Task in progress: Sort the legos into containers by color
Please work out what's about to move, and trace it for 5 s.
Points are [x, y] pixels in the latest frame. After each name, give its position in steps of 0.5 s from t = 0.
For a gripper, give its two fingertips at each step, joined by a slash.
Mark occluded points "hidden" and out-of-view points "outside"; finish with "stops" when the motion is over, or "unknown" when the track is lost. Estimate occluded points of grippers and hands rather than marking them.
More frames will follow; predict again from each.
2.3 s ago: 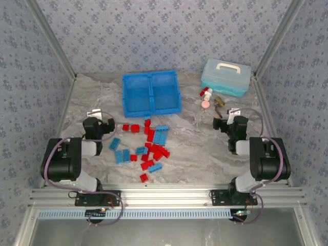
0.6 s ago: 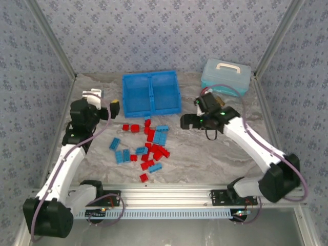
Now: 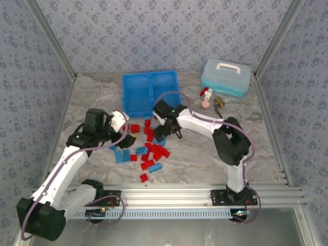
long blue lego brick: hidden hidden hidden hidden [162, 90] hidden hidden hidden [159, 98] stops
red square lego brick: [148, 122] [148, 122] [148, 122] [148, 122] [148, 122] [148, 122] hidden hidden hidden hidden [165, 124]
robot's left gripper: [122, 123]/[135, 136] [122, 123]/[135, 136] [122, 123]/[135, 136] [119, 120]/[133, 133] [118, 116]/[133, 127] [118, 117]/[133, 128] [120, 117]/[136, 124] [138, 125]/[152, 124] [144, 124]/[154, 125] [148, 125]/[152, 125] [151, 124]/[153, 124]
robot's right gripper: [160, 137]/[174, 128] [162, 130]/[169, 124] [162, 130]/[166, 127] [166, 127]/[169, 125] [161, 85]/[165, 84] [159, 93]/[165, 92] [160, 85]/[169, 84] [172, 104]/[192, 99] [174, 107]/[194, 102] stops

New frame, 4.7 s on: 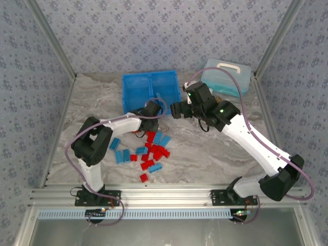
red square lego brick: hidden [165, 124] hidden hidden hidden hidden hidden [141, 104] stops
robot's left gripper: [149, 125]/[153, 126] [148, 120]/[159, 122] [161, 121]/[177, 126] [165, 123]/[172, 126] [165, 122]/[170, 124] [133, 82]/[138, 82] [134, 90]/[142, 89] [120, 78]/[134, 76] [118, 114]/[135, 120] [123, 115]/[137, 126] [124, 115]/[138, 127]
robot's right gripper: [175, 107]/[195, 103] [175, 108]/[195, 104] [181, 107]/[202, 104] [184, 110]/[205, 107] [196, 102]/[217, 104] [197, 106]/[216, 109] [196, 106]/[216, 110] [181, 119]/[200, 119] [163, 141]/[180, 141] [162, 140]/[175, 142] [167, 139]/[177, 141]

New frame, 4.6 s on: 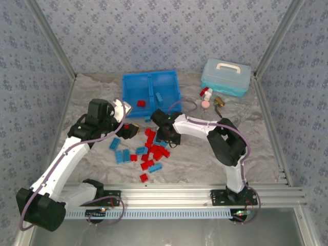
blue rectangular lego brick: [165, 141] [172, 142] [177, 142] hidden hidden [171, 105] stops
robot's left gripper: [123, 115]/[137, 127] [124, 115]/[138, 127] [125, 114]/[138, 127] [125, 114]/[138, 127] [126, 114]/[139, 128] [124, 114]/[138, 125] [118, 126]/[135, 123] [126, 129]/[140, 127] [134, 128]/[142, 128] [137, 124]/[144, 124] [135, 83]/[142, 83]
robot's right gripper: [162, 140]/[174, 142] [170, 140]/[181, 143] [177, 134]/[183, 134] [163, 87]/[169, 86] [161, 95]/[168, 94] [162, 87]/[172, 86] [187, 93]/[208, 92] [196, 96]/[216, 99] [199, 96]/[218, 101] stops

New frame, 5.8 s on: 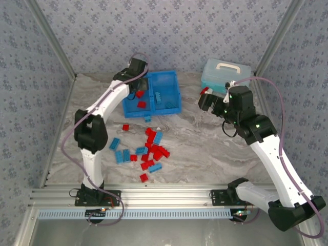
small red lego brick: [126, 127] hidden hidden hidden hidden hidden hidden [136, 101] stops
robot's left gripper: [133, 85]/[144, 85] [121, 117]/[133, 118] [120, 127]/[131, 128] [123, 126]/[130, 126] [124, 129]/[129, 128] [128, 120]/[133, 120] [134, 84]/[140, 84] [133, 88]/[141, 88] [122, 98]/[134, 100] [113, 114]/[131, 120] [112, 113]/[130, 119]
robot's right gripper: [203, 99]/[221, 105] [196, 97]/[213, 103] [184, 104]/[200, 106] [184, 106]/[201, 108] [184, 106]/[201, 108] [184, 105]/[201, 107] [186, 105]/[203, 107] [186, 105]/[203, 108] [161, 127]/[178, 123] [155, 136]/[169, 132] [156, 137]/[165, 136]

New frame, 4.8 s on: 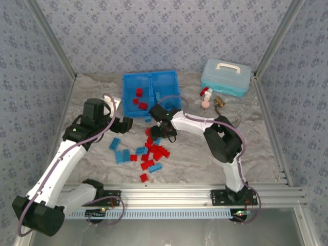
blue rectangular lego brick: [158, 138] [165, 138] [169, 138] hidden hidden hidden [168, 99] stops
robot's left gripper: [112, 113]/[130, 119] [112, 113]/[129, 119] [112, 113]/[129, 119] [115, 114]/[132, 122] [109, 111]/[128, 119] [108, 110]/[126, 118] [107, 116]/[126, 116] [136, 122]/[152, 119] [141, 120]/[154, 118] [144, 119]/[152, 118] [145, 120]/[150, 119]
robot's right gripper: [155, 138]/[168, 134] [164, 137]/[174, 135] [161, 134]/[177, 134] [169, 135]/[174, 135] [163, 87]/[168, 87] [159, 93]/[168, 93] [170, 92]/[182, 91] [194, 107]/[214, 108] stops

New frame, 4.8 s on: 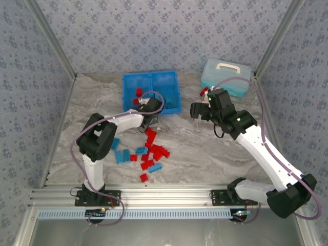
long red lego brick: [164, 152] [164, 152] [164, 152] [164, 152] [164, 152] [164, 152] hidden hidden hidden hidden [135, 107]
robot's left gripper: [145, 118]/[150, 117] [152, 103]/[158, 103] [161, 76]/[168, 75] [160, 75]/[171, 74] [130, 90]/[148, 96] [116, 118]/[134, 128] [113, 116]/[131, 127] [105, 114]/[125, 124] [106, 115]/[126, 124] [111, 117]/[130, 125] [134, 130]/[151, 133]
robot's right gripper: [195, 108]/[215, 110] [195, 108]/[215, 110] [197, 108]/[217, 111] [194, 112]/[213, 114] [167, 153]/[182, 142] [164, 158]/[171, 152] [162, 139]/[165, 136] [137, 98]/[141, 97] [132, 104]/[140, 103] [135, 98]/[144, 97] [174, 107]/[193, 105]

